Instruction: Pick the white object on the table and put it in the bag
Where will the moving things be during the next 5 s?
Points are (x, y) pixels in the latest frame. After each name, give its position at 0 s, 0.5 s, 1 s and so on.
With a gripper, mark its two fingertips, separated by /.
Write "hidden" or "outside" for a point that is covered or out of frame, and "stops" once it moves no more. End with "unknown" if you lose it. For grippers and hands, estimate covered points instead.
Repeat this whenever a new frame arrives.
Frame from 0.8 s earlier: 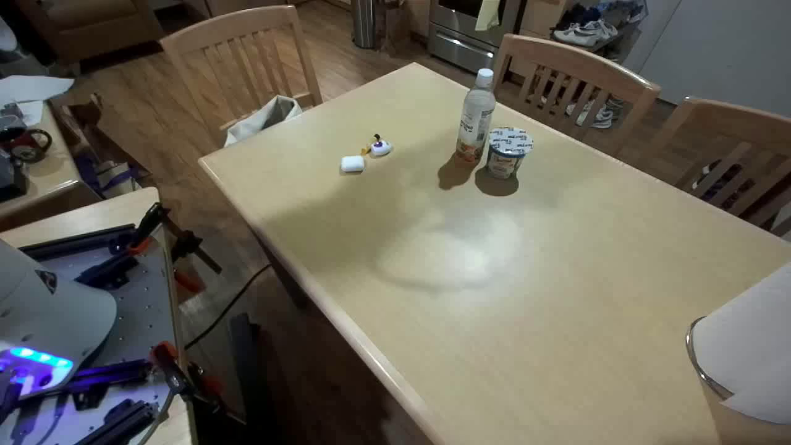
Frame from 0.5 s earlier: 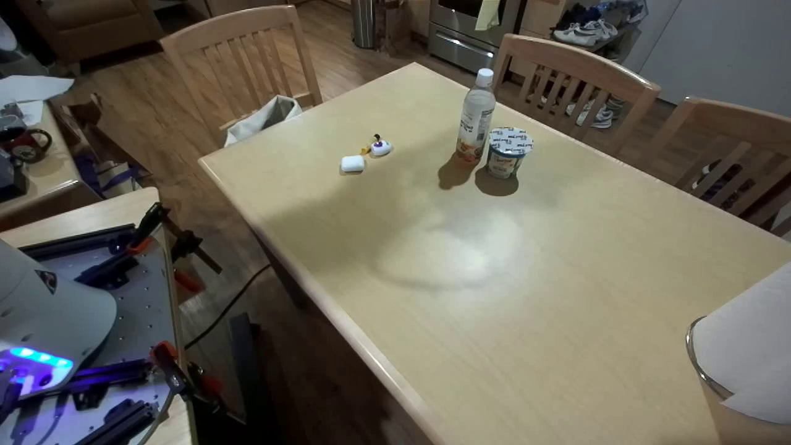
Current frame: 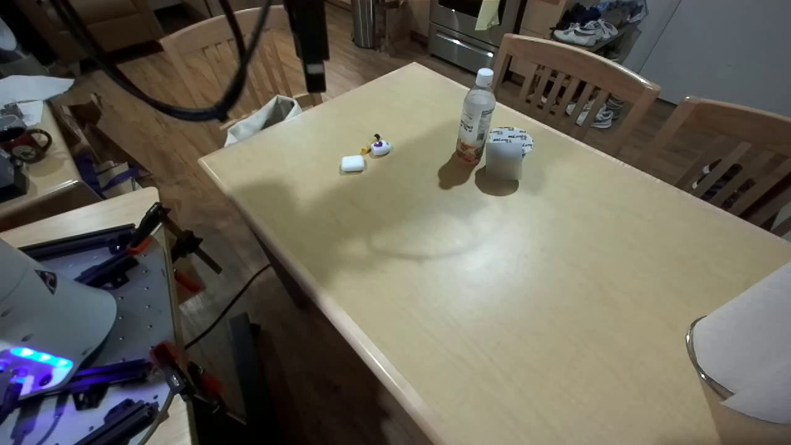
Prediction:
white earbud case: (352, 163) (352, 163) (352, 163) (352, 163) (352, 163) (352, 163) (352, 163) (349, 161) (345, 156) (328, 130) (320, 117)
gripper: (318, 93)/(308, 61) (358, 139)/(348, 110) (345, 151)/(334, 125) (348, 172)/(339, 150) (353, 171)/(347, 151) (348, 172)/(345, 153) (356, 172)/(355, 150) (350, 169)/(349, 153) (342, 168)/(340, 157) (322, 135)/(314, 129) (324, 125)/(314, 122)

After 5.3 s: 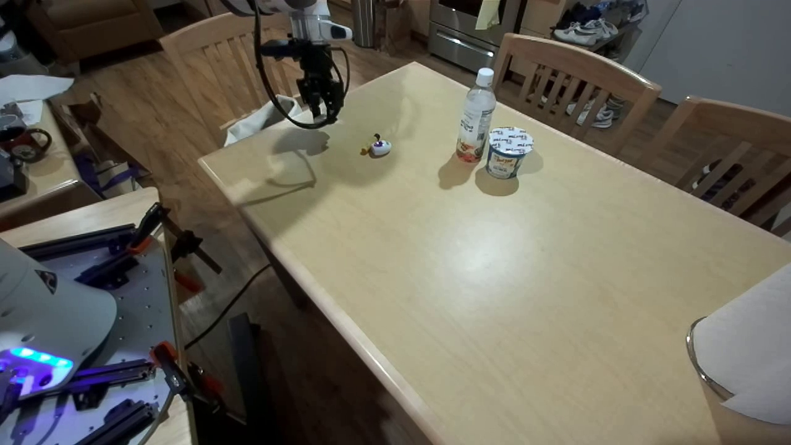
white earbud case: (323, 120) (332, 100) (329, 76) (324, 78) (307, 83) (286, 90) (267, 96) hidden hidden hidden hidden
gripper: (331, 125)/(319, 123) (341, 103)/(327, 104) (337, 83)/(321, 85) (336, 81)/(320, 83) (317, 85)/(302, 88) (295, 86)/(282, 90) (270, 99)/(260, 103) (269, 113)/(258, 116) (280, 107)/(260, 111) (300, 72)/(276, 80) (322, 53)/(293, 61)

